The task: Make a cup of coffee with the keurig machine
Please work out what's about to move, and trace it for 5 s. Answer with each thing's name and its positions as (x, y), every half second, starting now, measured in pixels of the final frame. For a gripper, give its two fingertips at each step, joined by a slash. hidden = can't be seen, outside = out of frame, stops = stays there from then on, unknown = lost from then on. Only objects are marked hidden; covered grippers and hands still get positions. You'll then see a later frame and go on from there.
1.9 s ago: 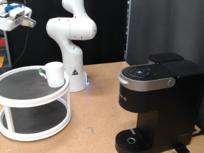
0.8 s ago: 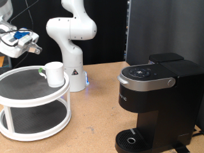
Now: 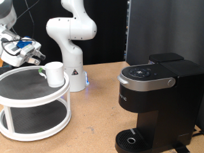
white mug with green-marked handle: (54, 74) (54, 74) (54, 74) (54, 74) (54, 74) (54, 72) (53, 64) (54, 51) (66, 58) (81, 64) (96, 68)
white two-finger robot gripper: (39, 63)/(44, 58) (38, 69)/(46, 61) (38, 74)/(47, 64) (39, 75)/(47, 65) (42, 74)/(46, 67) (44, 71)/(45, 69) (43, 64)/(45, 61) (45, 51)/(46, 48) (56, 58)/(57, 55) (70, 63)/(71, 61) (85, 66)/(86, 63)

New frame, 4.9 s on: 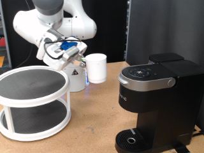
white mug with green-marked handle: (95, 68) (99, 70) (98, 79) (96, 89) (94, 99) (95, 105) (98, 109) (101, 113) (107, 114) (112, 115) (117, 119)
white two-finger robot gripper: (84, 66)/(85, 63) (88, 67)/(89, 65) (87, 76)/(88, 73) (85, 87)/(86, 84) (83, 96)/(84, 93) (84, 102)/(86, 99) (87, 106)/(89, 103) (91, 110)/(92, 107) (97, 111)/(98, 109) (102, 112)/(103, 110) (107, 115)/(109, 113)

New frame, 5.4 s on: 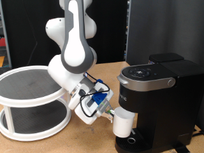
white mug with green-marked handle: (122, 122) (128, 126) (131, 127) (133, 129) stops
white two-finger robot gripper: (112, 118)/(113, 116) (118, 123)/(119, 120) (121, 125)/(122, 122) (120, 126)/(124, 118) (115, 124)/(122, 110) (107, 112)/(114, 98) (101, 102)/(107, 88) (103, 89)/(109, 76) (103, 71)/(109, 59) (101, 57)/(108, 46) (102, 55)/(107, 45)

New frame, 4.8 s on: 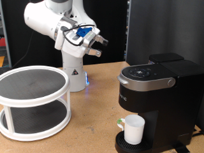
white two-finger robot gripper: (100, 54)/(107, 43) (105, 57)/(107, 48) (110, 60)/(108, 52) (120, 52)/(114, 44) (131, 44)/(122, 37) (141, 40)/(129, 33) (151, 37)/(139, 31) (162, 34)/(149, 29) (169, 33)/(154, 28) (163, 44)/(149, 37) (154, 56)/(143, 50)

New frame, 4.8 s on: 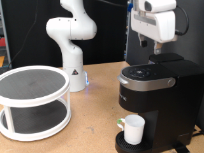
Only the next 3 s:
white two-finger robot gripper: (157, 54)/(144, 46) (150, 59)/(142, 55) (143, 65)/(139, 63) (142, 68)/(138, 66) (140, 71)/(137, 69) (139, 73)/(137, 72) (141, 75)/(138, 73)

